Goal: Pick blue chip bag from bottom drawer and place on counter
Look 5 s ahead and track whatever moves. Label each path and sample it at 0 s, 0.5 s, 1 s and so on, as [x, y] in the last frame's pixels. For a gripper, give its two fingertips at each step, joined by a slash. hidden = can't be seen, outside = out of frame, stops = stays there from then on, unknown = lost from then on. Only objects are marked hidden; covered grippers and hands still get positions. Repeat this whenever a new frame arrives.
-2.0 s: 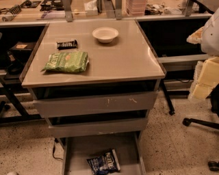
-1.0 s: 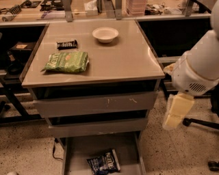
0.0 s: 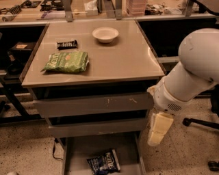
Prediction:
robot gripper with yellow fingers: [152, 144]/[147, 91] [134, 164]/[131, 113] [123, 174]/[121, 128] [120, 174]/[118, 135] [113, 174]/[112, 145] [110, 174]/[109, 150] [108, 174]/[107, 152] [107, 174]/[107, 152] [104, 174]/[106, 148] [103, 174]/[106, 149] [102, 174]/[106, 149]

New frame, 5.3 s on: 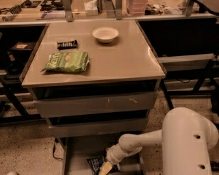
blue chip bag: [104, 164] [104, 164] [104, 164] [104, 164] [104, 164] [104, 164] [103, 165] [103, 167] [102, 171] [102, 170] [105, 166]
robot gripper with yellow fingers: [101, 174]/[106, 150] [101, 174]/[105, 151] [100, 174]/[104, 150] [100, 174]/[104, 150] [99, 174]/[102, 150] [99, 174]/[102, 152] [98, 174]/[102, 153] [97, 172]/[100, 156] [97, 172]/[99, 162] [97, 171]/[99, 162] [99, 166]/[101, 160]

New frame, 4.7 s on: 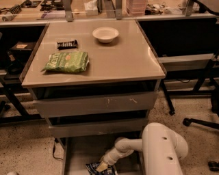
blue chip bag: [102, 170] [106, 165] [110, 163] [113, 164] [117, 163] [127, 159] [138, 151] [137, 145] [136, 142] [141, 138] [144, 135]
robot gripper with yellow fingers: [97, 171]/[99, 161] [100, 164]/[102, 159] [103, 162]/[105, 158] [107, 163]/[108, 159] [110, 161]/[111, 158] [119, 157]/[120, 154] [129, 149]/[130, 146] [128, 142]/[129, 140] [128, 138]/[129, 135] [132, 134]/[133, 132] [135, 131]/[136, 129]

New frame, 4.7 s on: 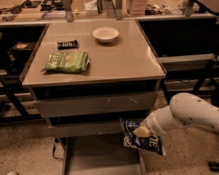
blue chip bag: [142, 137] [144, 134] [149, 126] [155, 117] [161, 107] [159, 93] [152, 78] [146, 68] [144, 64] [140, 59] [133, 50]
robot gripper with yellow fingers: [134, 133]/[135, 131] [135, 130]/[136, 127] [140, 122]/[141, 120] [145, 112]/[146, 109] [151, 102]/[152, 99] [150, 88]/[151, 85] [143, 75]/[144, 71] [136, 65]/[136, 62] [135, 62]/[135, 59] [132, 57]/[131, 54] [125, 48]/[124, 45]

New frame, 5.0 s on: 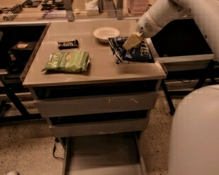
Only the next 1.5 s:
blue chip bag: [133, 50] [127, 53] [122, 55] [122, 55]
robot gripper with yellow fingers: [125, 48]/[124, 45] [120, 51]/[119, 48] [115, 53]/[114, 51] [115, 53]/[114, 51]

